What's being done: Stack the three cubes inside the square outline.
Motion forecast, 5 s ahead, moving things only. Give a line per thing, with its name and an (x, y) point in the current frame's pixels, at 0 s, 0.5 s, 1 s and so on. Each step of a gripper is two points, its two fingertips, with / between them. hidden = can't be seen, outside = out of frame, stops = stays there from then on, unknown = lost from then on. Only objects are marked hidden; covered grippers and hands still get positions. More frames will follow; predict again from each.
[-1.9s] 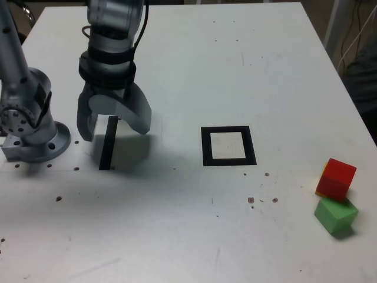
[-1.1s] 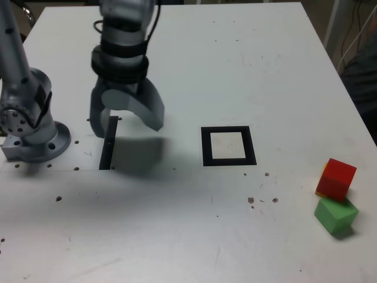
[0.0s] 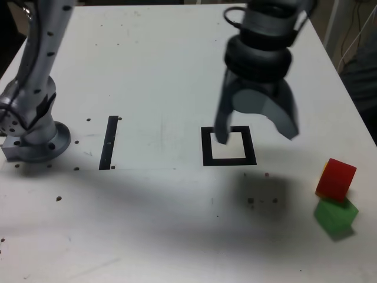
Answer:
red cube: (336, 180) (336, 180) (336, 180) (336, 180) (336, 180) (333, 180) (327, 180) (315, 155) (261, 121) (236, 116) (231, 125)
gripper: (280, 149)/(223, 135) (340, 163)/(276, 150) (372, 182)/(303, 164) (373, 200)/(307, 178) (348, 197)/(310, 184) (330, 190)/(314, 184) (331, 190)/(315, 185) (321, 166)/(304, 160) (258, 121)/(243, 117) (241, 126)/(228, 125) (233, 134)/(221, 134)

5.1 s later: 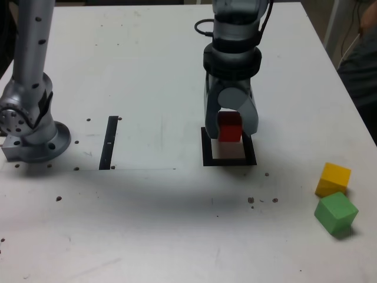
red cube: (230, 127) (228, 133) (227, 139) (229, 142) stops
gripper: (232, 135)/(220, 134) (230, 141)/(218, 141) (262, 148)/(214, 144) (259, 141)/(208, 137) (273, 110)/(220, 106) (335, 116)/(274, 108) (366, 146)/(301, 132) (372, 180)/(310, 162) (364, 188)/(313, 173) (333, 183)/(318, 178) (333, 183)/(318, 179)

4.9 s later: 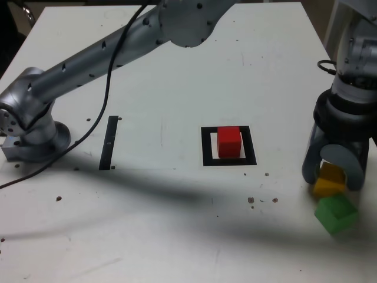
yellow cube: (330, 181) (324, 172) (294, 122) (262, 118) (234, 116) (229, 122) (228, 124) stops
gripper: (333, 183)/(318, 179) (332, 176)/(317, 171) (301, 123)/(285, 120) (256, 104)/(241, 102) (236, 118)/(222, 118) (233, 123)/(219, 123) (243, 125)/(217, 125) (261, 127)/(210, 126) (262, 102)/(209, 102) (318, 90)/(255, 86) (367, 136)/(299, 122)

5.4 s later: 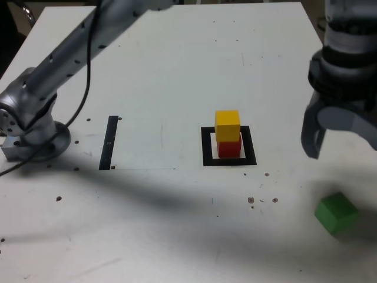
green cube: (336, 213) (336, 213) (336, 213) (336, 213) (336, 213) (334, 211) (331, 201) (327, 192) (313, 166) (280, 112) (255, 81)
gripper: outside/(318, 149) outside/(319, 179) outside/(321, 191) (373, 239)/(320, 192) (360, 251)/(314, 205) (339, 237)/(312, 211) (331, 229)/(313, 211) (329, 226)/(312, 208) (322, 190)/(303, 175) (290, 126)/(269, 116) (261, 93)/(240, 87)

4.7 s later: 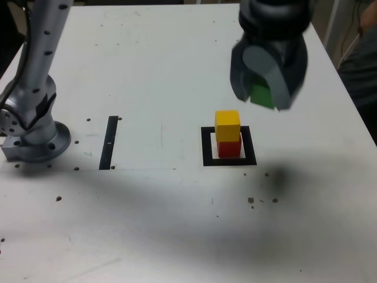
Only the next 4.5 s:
green cube: (265, 90) (249, 74) (233, 85) (232, 97) (232, 104) (234, 108) stops
gripper: (276, 108)/(255, 100) (260, 90)/(238, 87) (239, 100)/(218, 98) (236, 110)/(215, 107) (239, 118)/(220, 115) (269, 121)/(216, 113) (265, 110)/(211, 103) (244, 85)/(187, 80) (187, 91)/(132, 88) (141, 121)/(88, 116)

